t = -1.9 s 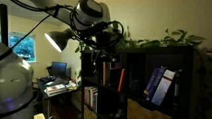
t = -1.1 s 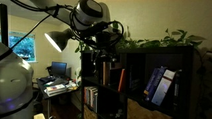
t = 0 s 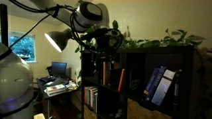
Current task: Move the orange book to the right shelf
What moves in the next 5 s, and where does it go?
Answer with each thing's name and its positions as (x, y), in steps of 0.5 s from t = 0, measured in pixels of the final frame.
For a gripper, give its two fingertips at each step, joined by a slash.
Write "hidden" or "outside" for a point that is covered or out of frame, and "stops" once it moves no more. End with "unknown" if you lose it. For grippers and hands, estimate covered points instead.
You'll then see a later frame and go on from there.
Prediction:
black two-finger gripper: (95, 74)/(113, 70) (96, 75)/(112, 72) (96, 75)/(111, 73) (96, 76)/(111, 74) (97, 76)/(111, 75) (99, 77)/(112, 74) (101, 77)/(114, 74) (105, 78)/(117, 76) (108, 79)/(120, 77) (112, 79)/(123, 77) (115, 78)/(126, 78)

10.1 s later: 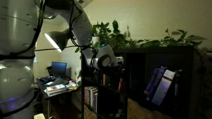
black two-finger gripper: (119, 78)/(128, 78) (120, 78)/(126, 78) (121, 77)/(125, 78) (122, 77)/(124, 78) (122, 77)/(124, 78) (122, 78)/(124, 78) stops

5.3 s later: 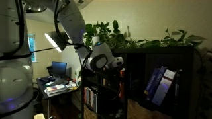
orange book: (124, 83) (123, 83) (123, 83) (122, 83) (123, 83) (125, 83) (128, 83) (130, 83) (132, 82) stops
black two-finger gripper: (121, 79)/(123, 80) (120, 79)/(123, 80) (119, 79)/(122, 80) (118, 79)/(121, 80) (120, 79)/(122, 80) (122, 79)/(124, 80) (124, 79)/(127, 80) (126, 79)/(128, 80) (127, 78)/(130, 79) stops

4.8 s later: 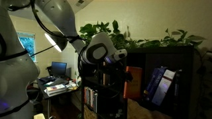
orange book: (133, 83) (131, 81) (131, 80) (133, 81) (136, 82) (139, 83) (142, 84) (144, 85) (146, 85) stops
black two-finger gripper: (129, 78)/(131, 79) (127, 76)/(130, 77) (128, 75)/(130, 76) (129, 77)/(132, 78) (132, 79)/(135, 79) (136, 80)/(139, 80) (139, 81)/(142, 82) (142, 82)/(145, 83) (142, 83)/(147, 84) (141, 83)/(149, 85) (139, 82)/(150, 85)

